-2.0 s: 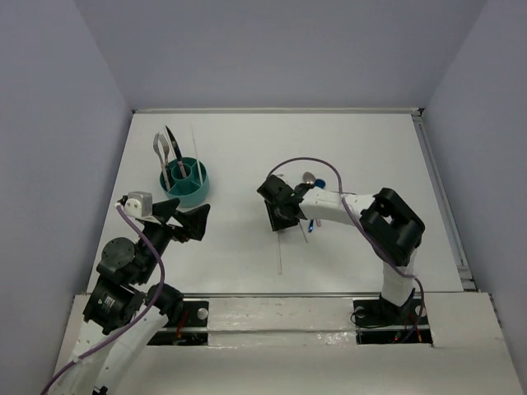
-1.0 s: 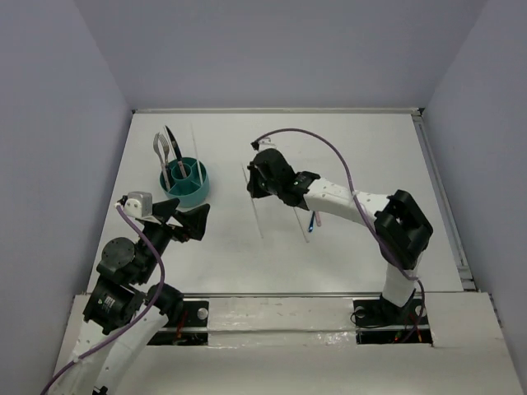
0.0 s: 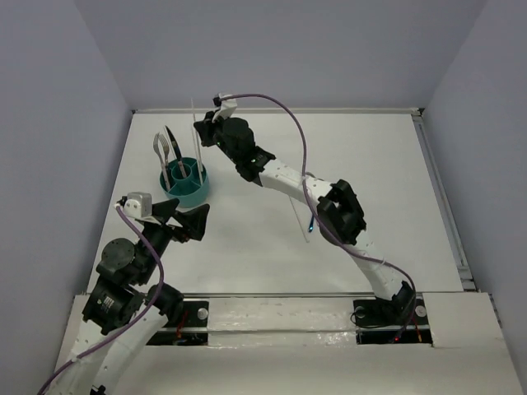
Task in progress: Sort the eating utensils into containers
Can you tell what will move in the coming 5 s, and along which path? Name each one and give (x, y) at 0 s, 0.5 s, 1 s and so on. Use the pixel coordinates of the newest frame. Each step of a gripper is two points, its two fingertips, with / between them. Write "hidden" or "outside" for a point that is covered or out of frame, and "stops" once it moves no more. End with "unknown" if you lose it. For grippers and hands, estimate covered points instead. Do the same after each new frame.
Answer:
white chopstick: (197, 138) (197, 148) (196, 155) stops
white chopstick: (296, 211) (296, 211) (296, 211) (296, 211) (296, 211) (296, 211) (291, 209) (264, 192) (233, 157) (199, 138) (198, 151)
robot's right gripper: (196, 122)/(196, 122) (195, 134)/(195, 134) (193, 147)/(198, 145) (211, 156)/(220, 152) (285, 186)/(295, 183) (290, 205)/(298, 202) (288, 203)/(288, 203) (258, 179)/(258, 179) (226, 136)/(226, 136) (198, 127)/(198, 127) (196, 138)/(196, 138)

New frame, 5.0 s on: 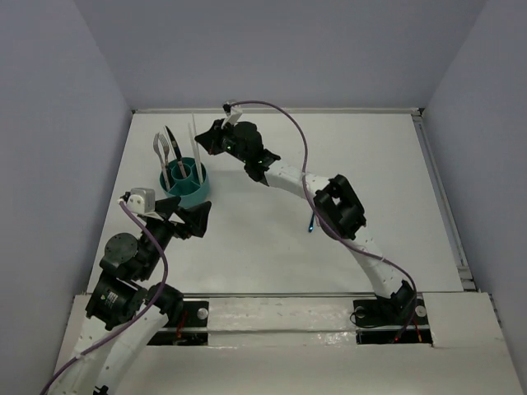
blue metallic spoon: (315, 204) (315, 204) (315, 204) (315, 204) (315, 204) (315, 204) (318, 204) (319, 197) (282, 169) (217, 153) (188, 152)
robot's right gripper: (196, 137)/(196, 137) (193, 152)/(196, 150) (207, 161)/(214, 159) (297, 173)/(304, 174) (317, 183)/(324, 184) (317, 190)/(322, 191) (319, 192)/(320, 192) (322, 185)/(322, 185) (286, 157)/(286, 157) (215, 137)/(215, 137) (185, 140)/(185, 140)

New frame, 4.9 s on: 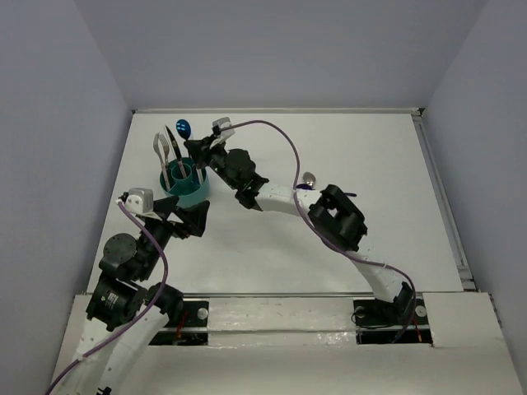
blue metallic spoon: (189, 151) (187, 153) (192, 164) (201, 176) (206, 181) stops
purple metallic spoon: (324, 192) (324, 192) (324, 192) (324, 192) (324, 192) (324, 192) (324, 192) (324, 192) (325, 195) (301, 183) (244, 163)
silver spoon with pink handle: (314, 198) (314, 198) (314, 198) (314, 198) (314, 198) (314, 198) (314, 198) (313, 198) (309, 192) (307, 188) (307, 188)
robot's right gripper: (187, 139)/(187, 139) (183, 141)/(183, 141) (186, 168)/(193, 164) (192, 157)/(207, 149) (281, 170)/(290, 169) (317, 186)/(329, 185) (323, 195)/(335, 188) (318, 194)/(328, 186) (318, 193)/(318, 193) (314, 176)/(314, 176) (236, 159)/(236, 159)

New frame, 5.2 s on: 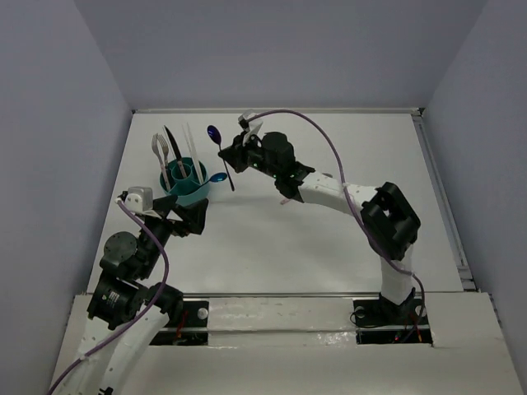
purple metallic spoon: (221, 156) (181, 151) (181, 160) (190, 167) (196, 169) stops
silver spoon with pink handle: (307, 188) (307, 188) (307, 188) (307, 188) (307, 188) (307, 188) (306, 188) (304, 188) (299, 183) (267, 158) (199, 148)
robot's right gripper: (218, 152)/(218, 152) (178, 142)/(178, 142) (179, 153)/(179, 153) (182, 167)/(191, 160) (189, 156)/(208, 144) (271, 170)/(287, 169) (295, 184)/(318, 187) (301, 184)/(310, 185) (301, 185)/(303, 185) (261, 150)/(263, 150) (188, 143)/(190, 142)

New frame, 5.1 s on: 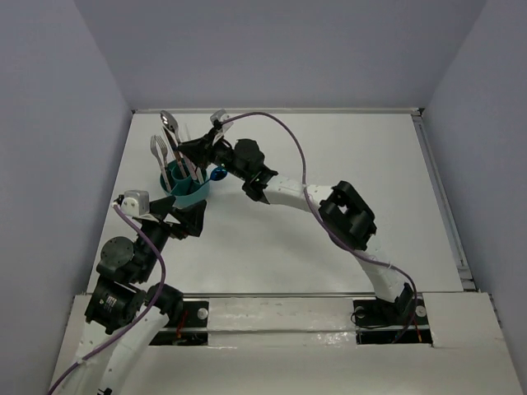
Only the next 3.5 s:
white chopstick: (194, 155) (194, 154) (191, 152) (185, 151) stops
white chopstick: (190, 155) (190, 154) (187, 153) (184, 152) stops
blue metallic spoon: (207, 181) (206, 181) hidden (204, 174) (202, 170) stops
silver spoon with pink handle: (180, 146) (172, 153) (174, 162) (183, 166) (198, 167) (205, 169) stops
robot's left gripper: (174, 196)/(204, 200) (174, 196)/(204, 200) (174, 196)/(204, 199) (174, 196)/(204, 199) (171, 195)/(201, 198) (165, 195)/(196, 195) (162, 195)/(192, 197) (156, 184)/(187, 187)
robot's right gripper: (178, 145)/(180, 144) (169, 151)/(170, 149) (175, 163)/(176, 162) (178, 173)/(185, 166) (182, 175)/(200, 158) (217, 181)/(236, 165) (272, 181)/(297, 175) (334, 190)/(360, 191)

